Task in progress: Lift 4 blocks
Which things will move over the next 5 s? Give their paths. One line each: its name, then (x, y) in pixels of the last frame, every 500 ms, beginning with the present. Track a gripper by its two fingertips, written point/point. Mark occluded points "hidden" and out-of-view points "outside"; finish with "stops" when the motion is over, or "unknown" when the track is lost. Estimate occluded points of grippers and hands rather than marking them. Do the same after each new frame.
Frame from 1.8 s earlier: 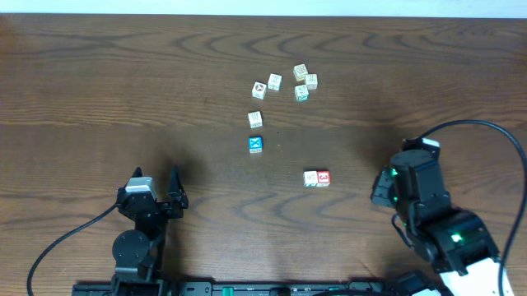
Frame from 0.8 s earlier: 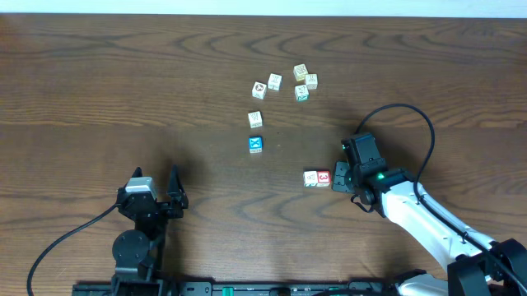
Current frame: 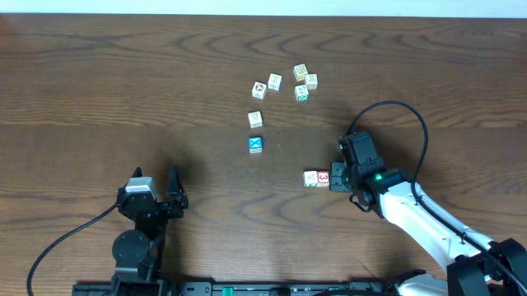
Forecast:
robot's right gripper: (337, 172)/(346, 172) (336, 169)/(345, 169) (336, 171)/(345, 172) (334, 171)/(346, 171) (337, 173)/(345, 173) (335, 175)/(348, 176) (332, 167)/(350, 168) (321, 144)/(348, 145) (279, 119)/(308, 115) (246, 139)/(270, 132) (250, 141)/(269, 137)

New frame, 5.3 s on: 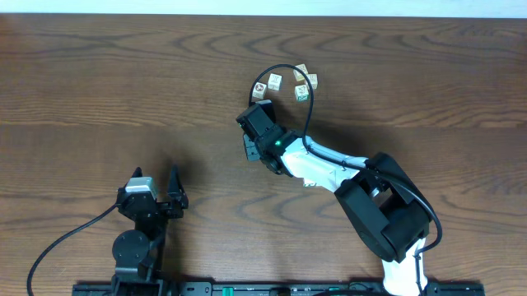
robot's right gripper: (253, 139)/(269, 136) (261, 140)/(274, 137) (261, 131)/(274, 128) (265, 138)/(277, 136) (266, 143)/(276, 141) (265, 144)/(274, 142) (275, 135)/(283, 134) (325, 113)/(335, 113) (357, 111)/(368, 112) (382, 126)/(395, 127) (413, 155)/(426, 157)

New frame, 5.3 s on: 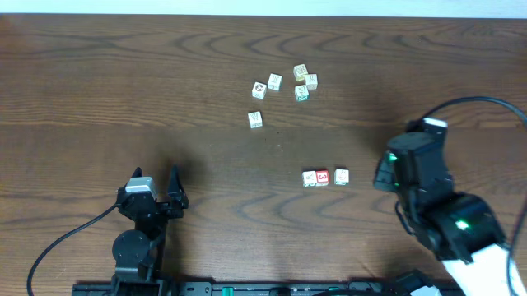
white letter block: (342, 177) (342, 177) (342, 177) (341, 177) (338, 177) (335, 177) stops
robot's right gripper: (394, 153)/(405, 156) (372, 167)/(383, 169) (360, 170)/(370, 171) (354, 173)/(364, 174) (349, 172)/(358, 173) (343, 172)/(352, 172) (341, 173)/(352, 172) (345, 172)/(356, 172) (345, 176)/(358, 176) (341, 171)/(356, 171) (340, 167)/(356, 167)

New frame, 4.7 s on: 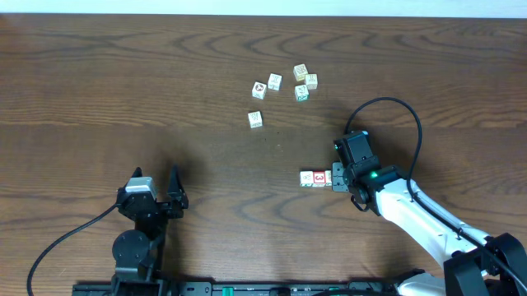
robot's right gripper: (341, 171)/(357, 171) (341, 167)/(357, 167) (368, 160)/(371, 160) (369, 169)/(370, 169) (367, 178)/(369, 179) (362, 178)/(362, 178) (359, 179)/(359, 179) (356, 180)/(356, 180) (352, 179)/(352, 179) (351, 179)/(351, 179) (366, 179)/(366, 179)

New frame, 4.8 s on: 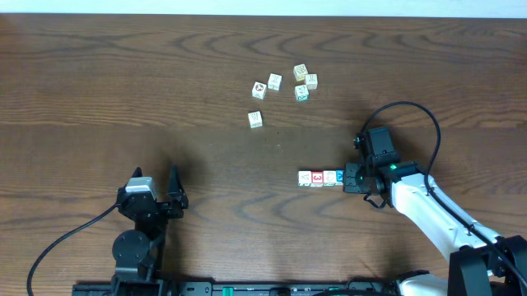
robot's left gripper: (142, 168)/(174, 166) (142, 168)/(174, 166) (142, 168)/(174, 166) (142, 168)/(174, 166) (142, 168)/(174, 166) (142, 168)/(174, 166) (142, 168)/(174, 166) (142, 168)/(174, 166) (142, 168)/(174, 166) (159, 168)/(192, 174) (173, 177)/(203, 185)
robot's right gripper: (355, 178)/(355, 178) (373, 155)/(374, 155) (394, 129)/(397, 129) (400, 136)/(404, 136) (417, 157)/(423, 158) (398, 168)/(407, 169) (396, 177)/(406, 178) (394, 190)/(399, 191) (392, 191)/(401, 192) (392, 193)/(401, 195) (390, 198)/(398, 199)

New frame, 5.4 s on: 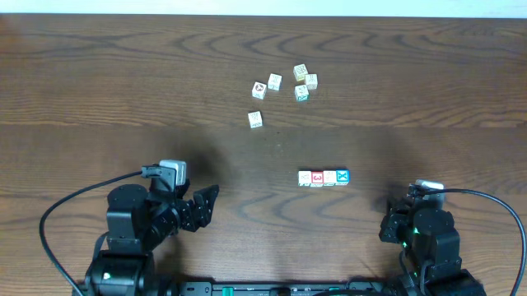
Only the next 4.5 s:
robot's left gripper: (191, 180)/(217, 187) (208, 182)/(209, 182) (223, 175)/(224, 176) (246, 180)/(246, 180) (246, 178)/(247, 178) (246, 171)/(247, 172) (232, 149)/(234, 150) (223, 152)/(224, 152) (218, 154)/(219, 154) (214, 152)/(216, 152)
robot's right gripper: (391, 198)/(400, 200) (393, 200)/(393, 200) (382, 193)/(382, 193) (383, 196)/(383, 196) (375, 196)/(375, 196) (366, 178)/(366, 178) (382, 164)/(382, 164) (367, 180)/(367, 180) (392, 167)/(392, 167) (397, 174)/(397, 174)

